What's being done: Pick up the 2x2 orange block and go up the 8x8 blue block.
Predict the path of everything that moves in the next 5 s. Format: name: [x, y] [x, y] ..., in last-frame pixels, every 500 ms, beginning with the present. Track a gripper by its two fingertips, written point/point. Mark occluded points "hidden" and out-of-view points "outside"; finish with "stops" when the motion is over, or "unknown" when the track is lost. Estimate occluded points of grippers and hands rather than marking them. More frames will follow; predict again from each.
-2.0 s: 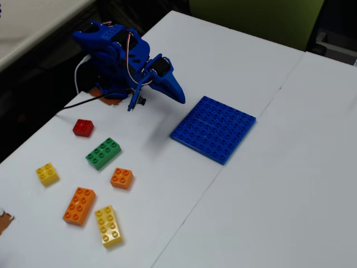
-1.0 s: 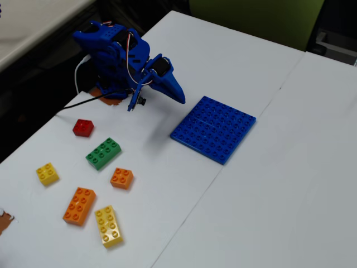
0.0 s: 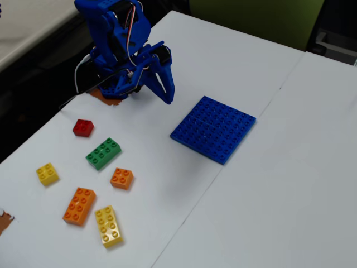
orange 2x2 block: [122, 178] [122, 178] [122, 178] [122, 178] [122, 178] [124, 176] [128, 170] [132, 163] [165, 132] [193, 111] [205, 98]
blue robot gripper: [169, 104]/[172, 101] [141, 125]/[147, 120] [123, 151]/[130, 142] [118, 175]/[126, 161] [116, 183]/[124, 167] [118, 185]/[127, 169] [123, 178]/[131, 163] [127, 171]/[136, 156] [159, 140]/[168, 126] [186, 118]/[197, 105] [199, 105]/[209, 91]

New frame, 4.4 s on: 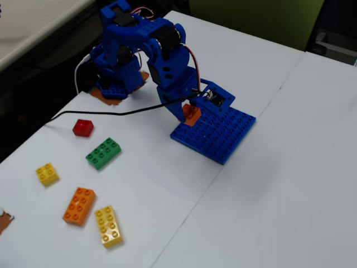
orange 2x2 block: [190, 114] [204, 98] [210, 99] [211, 103] stops
blue robot gripper: [184, 122]/[194, 108] [197, 105]/[208, 91] [203, 106]/[214, 92] [204, 111]/[215, 97] stops

